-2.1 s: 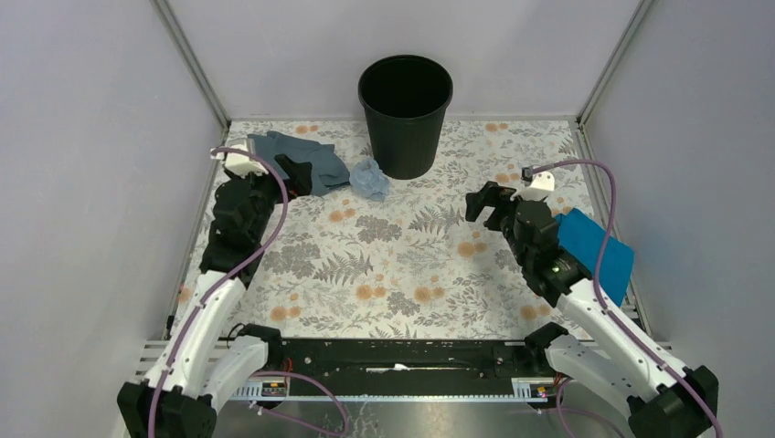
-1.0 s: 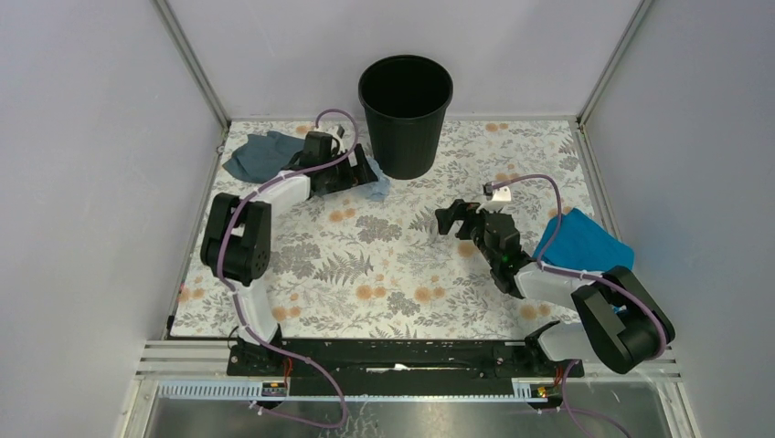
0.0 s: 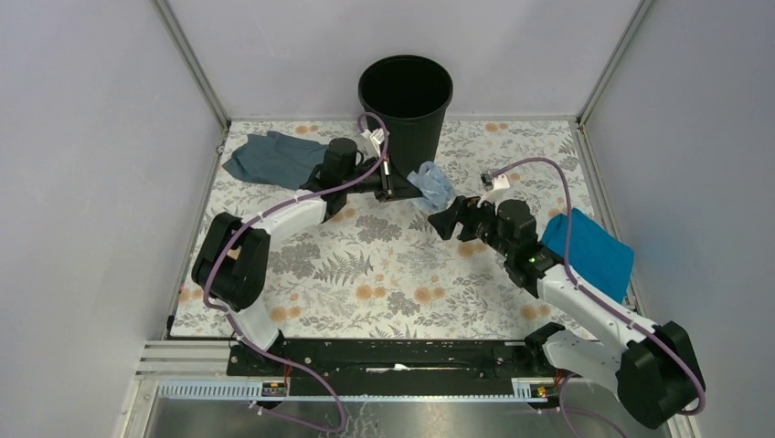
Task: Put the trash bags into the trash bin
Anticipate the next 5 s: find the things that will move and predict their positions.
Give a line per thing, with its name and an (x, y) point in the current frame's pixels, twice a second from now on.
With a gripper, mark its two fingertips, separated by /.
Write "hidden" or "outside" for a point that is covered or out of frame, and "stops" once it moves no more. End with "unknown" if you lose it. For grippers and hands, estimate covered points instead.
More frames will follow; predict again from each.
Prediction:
light blue plastic bag: (431, 188) (434, 189) (436, 186) (439, 185) (440, 194) (425, 230) (440, 265) (427, 264) (433, 271) (419, 261) (411, 241)
robot's left gripper: (421, 192)/(421, 192) (425, 196)/(425, 196) (425, 191)/(425, 191) (426, 192)/(426, 192) (424, 190)/(426, 191) (381, 232)/(381, 232) (371, 255)/(391, 257) (396, 273)/(416, 277) (386, 263)/(410, 265) (402, 264)/(402, 264) (347, 245)/(347, 245)
robot's right gripper: (430, 217)/(452, 213) (465, 210)/(466, 210) (450, 223)/(477, 214) (457, 208)/(463, 208) (485, 207)/(485, 207) (482, 225)/(482, 225) (449, 244)/(449, 244) (447, 246)/(447, 246) (443, 252)/(443, 252) (443, 255)/(443, 255) (482, 238)/(482, 238)

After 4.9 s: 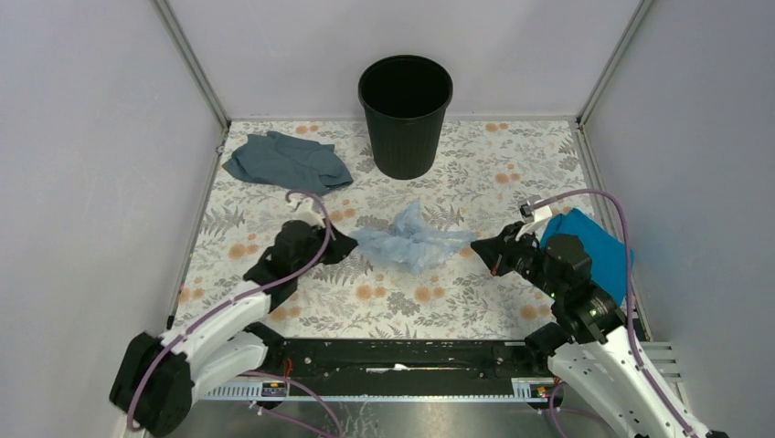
light blue plastic bag: (409, 242) (415, 239) (410, 255) (419, 246) (421, 259) (440, 254) (423, 255) (418, 251) (386, 248) (377, 248) (373, 248)
robot's left gripper: (356, 242)/(356, 242) (339, 253)/(339, 253) (358, 260)/(358, 260) (355, 260)/(355, 260) (349, 255)/(361, 251) (351, 240)/(367, 240) (403, 240)/(417, 256) (422, 230)/(429, 235) (380, 217)/(380, 217) (375, 232)/(375, 232) (375, 233)/(375, 233)
robot's right gripper: (472, 242)/(472, 242) (505, 234)/(505, 234) (479, 230)/(479, 230) (505, 224)/(505, 224) (492, 220)/(492, 220) (488, 211)/(488, 211) (433, 222)/(433, 222) (432, 217)/(432, 217) (448, 236)/(470, 232) (425, 255)/(445, 258) (397, 252)/(409, 255)

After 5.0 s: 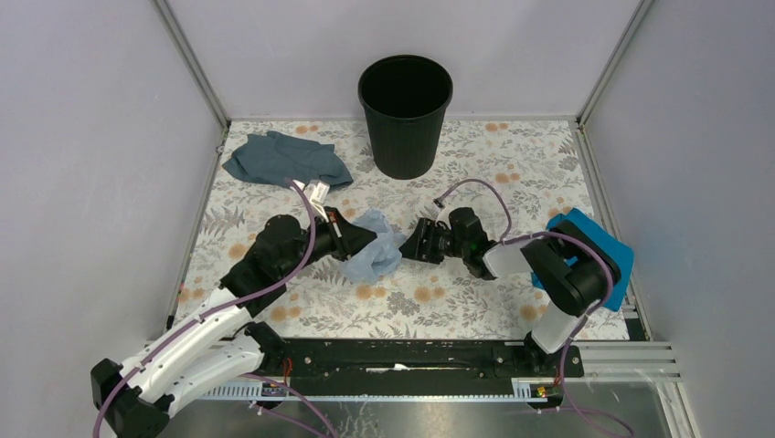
light blue plastic bag: (373, 248) (367, 246) (376, 206) (390, 181) (400, 188) (398, 154) (371, 200) (372, 216) (336, 233) (357, 144) (380, 204)
robot's left gripper: (375, 233)/(375, 233) (345, 224)/(345, 224) (319, 113)/(319, 113) (346, 222)/(346, 222) (360, 205)/(360, 205) (348, 146)/(348, 146) (345, 180)/(345, 180) (323, 205)/(323, 205) (287, 179)/(287, 179) (315, 122)/(315, 122) (334, 227)/(334, 227)
robot's right gripper: (396, 252)/(408, 255) (403, 249)/(403, 249) (415, 132)/(415, 132) (428, 246)/(428, 246) (421, 226)/(421, 226) (450, 148)/(450, 148) (423, 201)/(423, 201) (429, 232)/(429, 232) (393, 221)/(393, 221) (432, 143)/(432, 143) (427, 238)/(427, 238)

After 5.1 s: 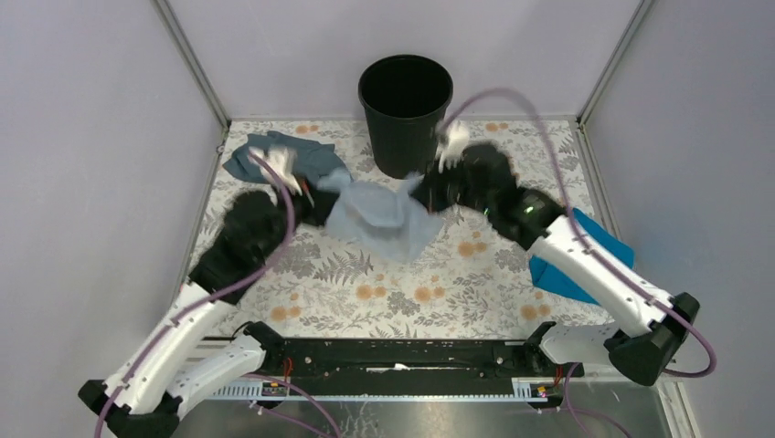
light blue plastic bag: (383, 217) (356, 158) (368, 148) (383, 180) (383, 203) (366, 149) (376, 216) (365, 229) (354, 242) (347, 242) (347, 241)
robot's left gripper: (338, 191)/(338, 191) (349, 253)/(349, 253) (326, 156)/(326, 156) (367, 187)/(367, 187) (357, 246)/(357, 246) (317, 169)/(317, 169) (330, 188)/(330, 188) (309, 207)/(309, 207) (312, 201)/(312, 201) (304, 195)/(304, 195) (303, 189)/(303, 189)
robot's right gripper: (411, 195)/(411, 195) (427, 257)/(427, 257) (463, 162)/(463, 162) (407, 203)/(407, 203) (428, 251)/(428, 251) (447, 181)/(447, 181) (425, 207)/(425, 207) (441, 239)/(441, 239) (430, 237)/(430, 237) (420, 229)/(435, 223) (440, 159)/(476, 164)

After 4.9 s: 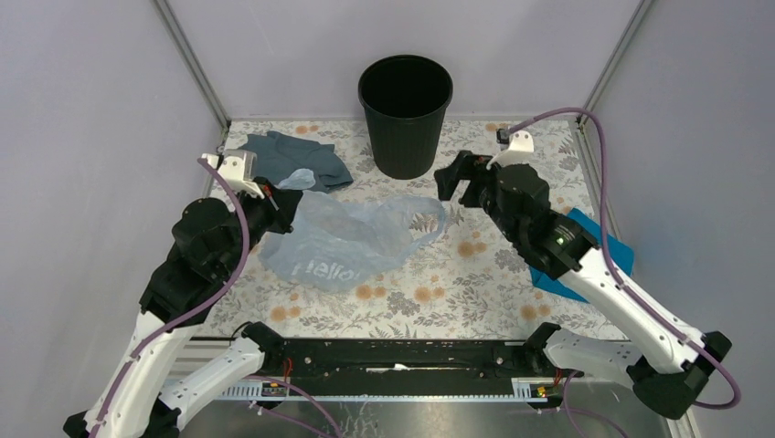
light blue plastic bag: (346, 240) (350, 245) (353, 252) (355, 254) (354, 259) (354, 266) (338, 252) (338, 186) (373, 131) (385, 115) (372, 130)
black trash bin: (404, 115) (404, 115) (404, 115) (390, 122) (387, 150) (385, 185) (383, 198) stops
robot's left gripper: (302, 189)/(302, 189) (318, 199)/(318, 199) (327, 210)/(327, 210) (326, 210)/(326, 210) (323, 197)/(323, 197) (315, 191)/(315, 191) (279, 130)/(279, 130) (309, 41)/(309, 41) (306, 1)/(306, 1) outside (333, 36)/(333, 36)
robot's right gripper: (437, 172)/(471, 174) (436, 96)/(471, 108) (428, 98)/(453, 107) (440, 106)/(442, 107) (453, 128)/(454, 128) (436, 164)/(437, 163) (420, 178)/(452, 175) (429, 195)/(461, 181) (386, 234)/(406, 204) (439, 193)/(461, 164) (435, 122)/(435, 121)

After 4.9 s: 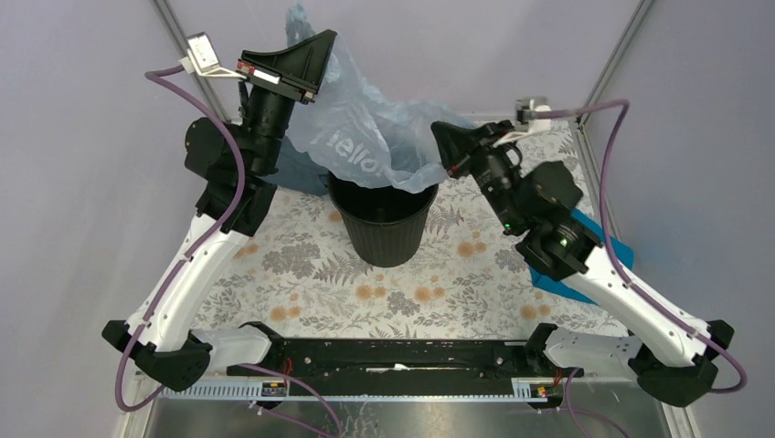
light blue plastic bag: (367, 127) (409, 152) (398, 164) (398, 165) (395, 170) (401, 173) (402, 174) (395, 178) (389, 183) (386, 184) (380, 183)
robot's left gripper: (331, 29)/(331, 29) (369, 87)/(370, 87) (320, 111)/(353, 112) (265, 171)/(305, 172) (274, 164)/(310, 180) (275, 126)/(313, 130) (344, 144)/(353, 144) (368, 185)/(378, 184) (295, 137)/(327, 135) (291, 162)/(316, 202) (312, 157)/(322, 164)
robot's right gripper: (434, 122)/(438, 122) (471, 118)/(471, 118) (437, 123)/(437, 123) (472, 107)/(472, 107) (460, 113)/(460, 113) (457, 125)/(457, 125) (454, 125)/(454, 125) (434, 126)/(434, 126) (427, 131)/(427, 131) stops

